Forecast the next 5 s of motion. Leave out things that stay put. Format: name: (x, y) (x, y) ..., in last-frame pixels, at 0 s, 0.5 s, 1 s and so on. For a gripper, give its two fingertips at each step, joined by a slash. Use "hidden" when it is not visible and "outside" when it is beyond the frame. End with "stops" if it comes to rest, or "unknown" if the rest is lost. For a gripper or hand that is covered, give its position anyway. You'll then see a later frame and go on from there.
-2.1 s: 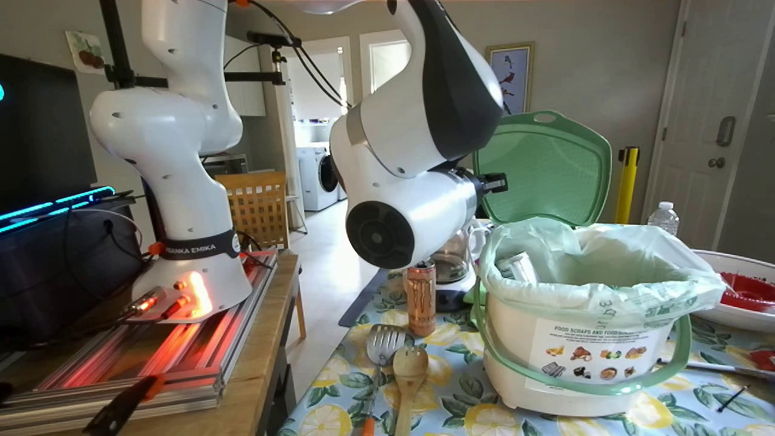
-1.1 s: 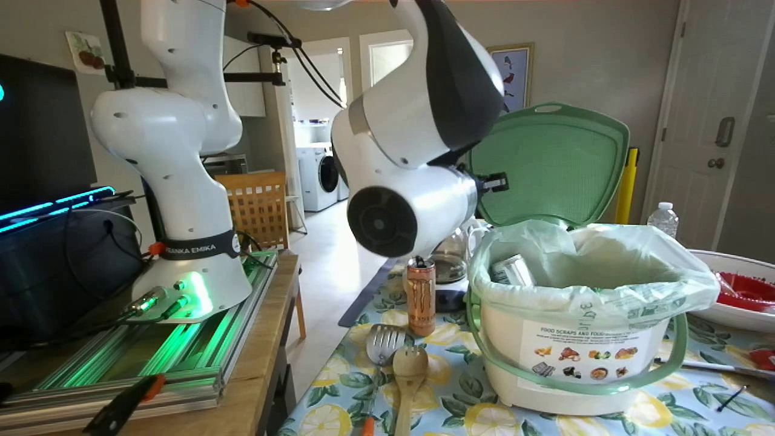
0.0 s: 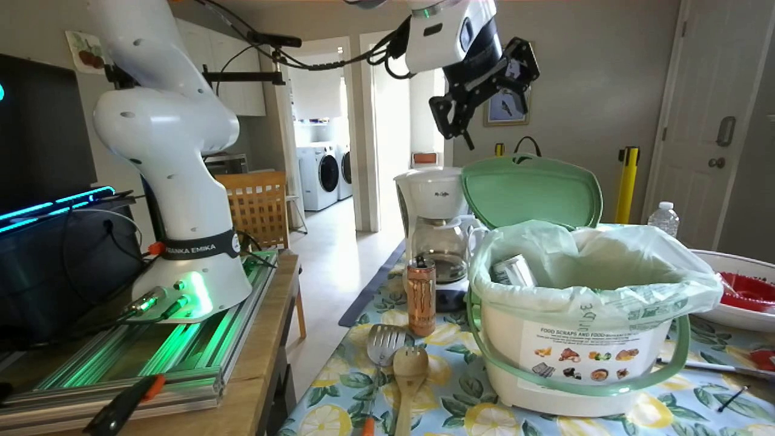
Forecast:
gripper: (471, 148)/(520, 115) (468, 156)/(514, 127) (472, 137)/(508, 112) (469, 132)/(504, 111) (467, 138)/(506, 122) (475, 144)/(513, 131) (484, 143)/(524, 127) (492, 147)/(532, 130) (505, 136)/(544, 115) (518, 138)/(560, 117) (503, 151)/(540, 134)

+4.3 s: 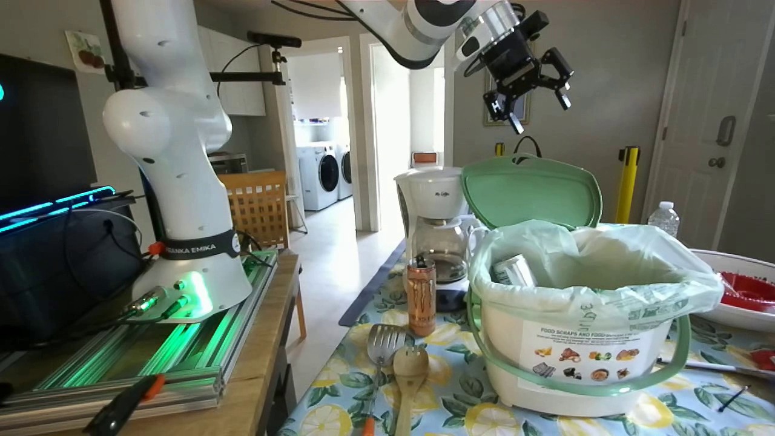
green bin lid: (532, 195) (532, 195) (532, 195) (532, 195) (532, 195) (532, 195) (534, 192) (538, 185) (541, 179) (549, 172) (559, 166)
gripper: (523, 132)/(566, 108) (505, 149)/(544, 131) (506, 154)/(544, 137) (511, 168)/(548, 152) (505, 174)/(539, 160) (507, 167)/(540, 150) (502, 179)/(534, 162) (510, 172)/(542, 152) (514, 157)/(546, 134) (517, 144)/(549, 116) (517, 135)/(549, 105)

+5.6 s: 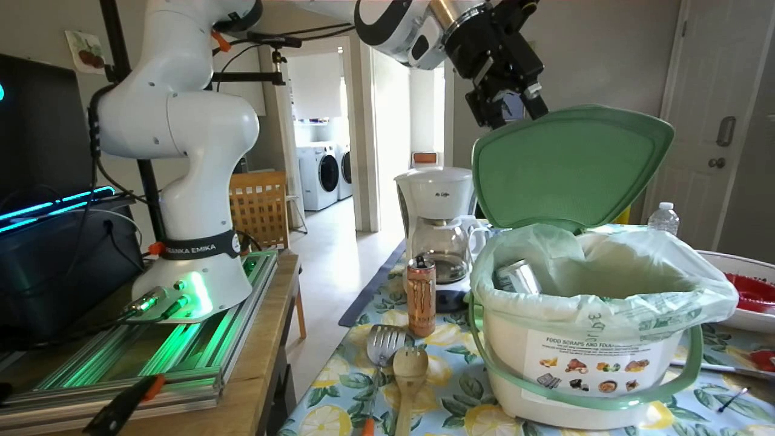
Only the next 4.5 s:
green bin lid: (568, 167) (568, 167) (569, 167) (568, 167) (568, 167) (590, 282) stops
gripper: (510, 140)/(540, 115) (505, 139)/(536, 118) (512, 127)/(536, 109) (527, 101)/(534, 94) (537, 117)/(538, 117) (541, 151)/(541, 151) (535, 150)/(543, 146) (508, 137)/(535, 134) (471, 140)/(503, 150) (456, 142)/(485, 152)

